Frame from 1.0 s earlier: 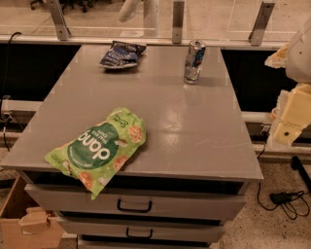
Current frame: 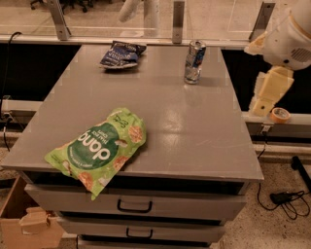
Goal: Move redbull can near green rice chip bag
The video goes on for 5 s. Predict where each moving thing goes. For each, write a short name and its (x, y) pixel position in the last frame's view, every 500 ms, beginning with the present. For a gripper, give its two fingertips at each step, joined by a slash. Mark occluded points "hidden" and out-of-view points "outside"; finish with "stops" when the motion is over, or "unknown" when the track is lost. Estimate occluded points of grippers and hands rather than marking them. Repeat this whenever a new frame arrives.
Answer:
Red Bull can: (194, 62) (194, 62) (194, 62) (194, 62) (194, 62) (194, 62) (194, 62) (194, 62) (192, 62) (193, 53) (188, 55)
robot gripper with yellow fingers: (252, 113)/(246, 50) (239, 105)/(237, 44) (225, 97)/(229, 39) (213, 91)/(223, 36) (204, 88)/(221, 39) (191, 81)/(213, 40) (184, 75)/(205, 43) (180, 69)/(196, 48) (178, 63)/(186, 53) (180, 53)/(187, 44) (176, 56)/(182, 46)

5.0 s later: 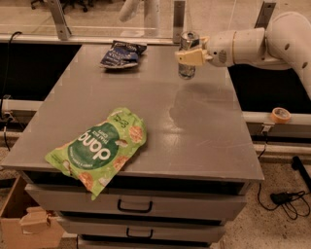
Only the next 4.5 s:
Red Bull can: (188, 55) (178, 66) (170, 78) (159, 89) (149, 99) (149, 103) stops
robot gripper with yellow fingers: (176, 56)/(182, 46) (166, 68)/(173, 57) (157, 81)/(164, 69) (147, 91)/(153, 79) (137, 101)/(143, 89) (138, 108)/(144, 90) (144, 119)/(147, 87) (154, 121)/(157, 78) (170, 103)/(178, 56) (188, 79)/(204, 24)

